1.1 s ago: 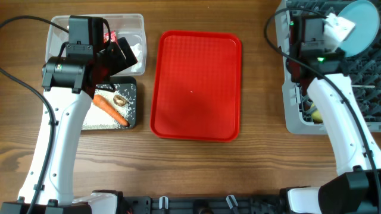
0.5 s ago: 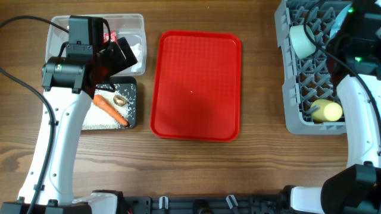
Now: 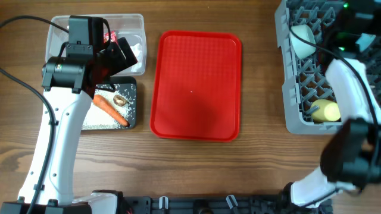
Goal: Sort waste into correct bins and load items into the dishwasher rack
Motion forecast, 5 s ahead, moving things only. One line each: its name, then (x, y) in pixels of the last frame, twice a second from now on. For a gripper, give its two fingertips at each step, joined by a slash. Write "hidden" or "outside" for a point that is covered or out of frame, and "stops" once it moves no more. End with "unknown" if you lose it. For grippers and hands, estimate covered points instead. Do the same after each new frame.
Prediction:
light blue bowl: hidden (338, 9) (338, 9) (337, 10) (328, 11) (318, 14) (317, 13) hidden (316, 23) hidden (316, 23)
robot's right gripper: outside (345, 4)/(345, 4) (346, 3)/(346, 3) (349, 12)/(349, 12) (333, 18)/(341, 17) (323, 14)/(337, 13) (329, 2)/(350, 2) (322, 5)/(355, 7) (238, 16)/(273, 1) (263, 49)/(305, 28) (305, 105)/(356, 97)

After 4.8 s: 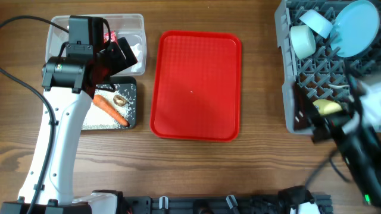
robot's left gripper: (98, 67)/(129, 52) (98, 67)/(129, 52) (98, 67)/(129, 52) (98, 67)/(129, 52) (98, 67)/(129, 52) (98, 67)/(129, 52) (98, 67)/(128, 53) (84, 84)/(111, 72) (96, 108)/(124, 104) (98, 113)/(127, 110) (98, 114)/(127, 112)
robot's right gripper: (296, 83)/(347, 69) (293, 85)/(341, 79) (272, 97)/(309, 92) (264, 109)/(298, 104) (262, 112)/(294, 107) stops

